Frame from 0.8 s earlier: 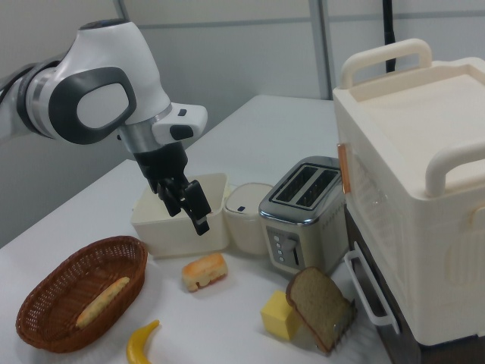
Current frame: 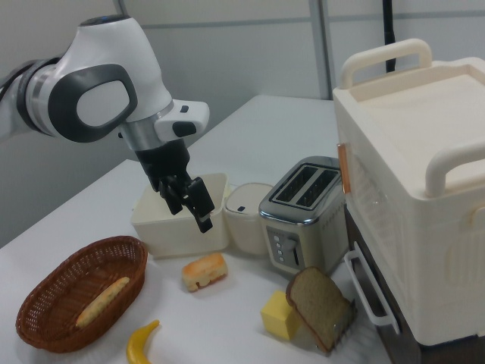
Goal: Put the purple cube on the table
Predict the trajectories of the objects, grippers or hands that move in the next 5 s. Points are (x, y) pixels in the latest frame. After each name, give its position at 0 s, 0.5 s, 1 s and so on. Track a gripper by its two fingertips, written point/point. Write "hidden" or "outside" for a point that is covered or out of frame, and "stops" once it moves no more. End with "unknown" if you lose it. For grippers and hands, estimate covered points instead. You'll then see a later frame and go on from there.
gripper: (207, 229)/(180, 213) (220, 245)/(193, 225) (289, 326)/(266, 287) outside/(308, 345) outside outside outside outside outside outside outside

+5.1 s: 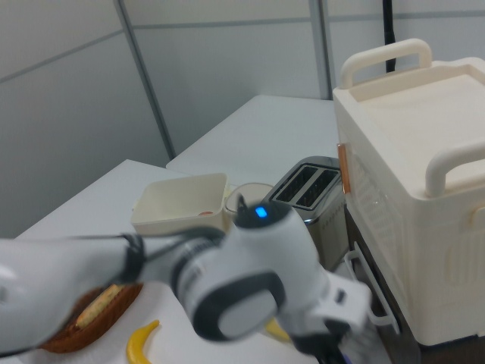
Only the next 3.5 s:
purple cube: (343, 362) (281, 320) (229, 288) (229, 310) (229, 331) (229, 342) stops
gripper: outside (265, 311)/(248, 294) (235, 286)/(218, 274) (226, 294)/(209, 283) (231, 291)/(203, 274) (231, 259)/(203, 243) (223, 239)/(196, 223) (216, 230)/(190, 214)

